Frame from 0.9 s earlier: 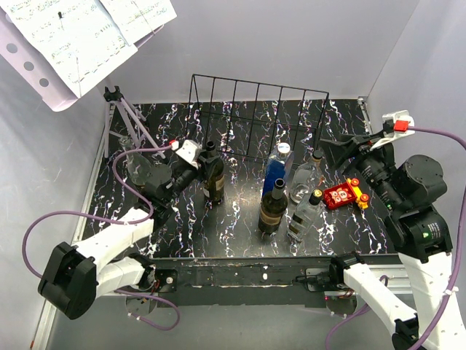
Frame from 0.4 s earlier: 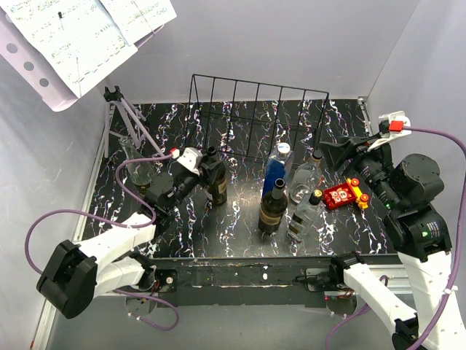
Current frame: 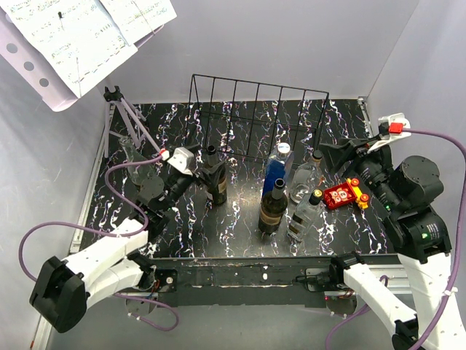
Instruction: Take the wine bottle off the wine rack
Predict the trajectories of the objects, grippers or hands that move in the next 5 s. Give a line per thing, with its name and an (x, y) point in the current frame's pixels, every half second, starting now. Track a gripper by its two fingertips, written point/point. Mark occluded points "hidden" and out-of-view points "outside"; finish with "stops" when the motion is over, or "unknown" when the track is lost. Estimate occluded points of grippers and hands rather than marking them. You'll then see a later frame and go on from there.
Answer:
black wire wine rack: (256, 120) (256, 120) (256, 120) (256, 120) (257, 119) (259, 112) (261, 104) stops
robot's left gripper: (203, 146)/(225, 161) (187, 127)/(212, 145) (182, 156)/(205, 175) (169, 161)/(194, 182) (166, 160)/(192, 180) (162, 158)/(189, 175) (163, 157)/(190, 174) (165, 157)/(192, 173) (167, 137)/(195, 149) (160, 141)/(186, 157) (159, 146)/(185, 162)
robot's right gripper: (320, 144)/(339, 139) (308, 158)/(329, 155) (329, 118)/(348, 122) (331, 120)/(344, 124) (322, 120)/(329, 123) (322, 106)/(323, 106) (325, 91)/(330, 94) (329, 80)/(342, 86) (321, 74)/(341, 80) (321, 154)/(343, 154) (324, 161)/(346, 162)

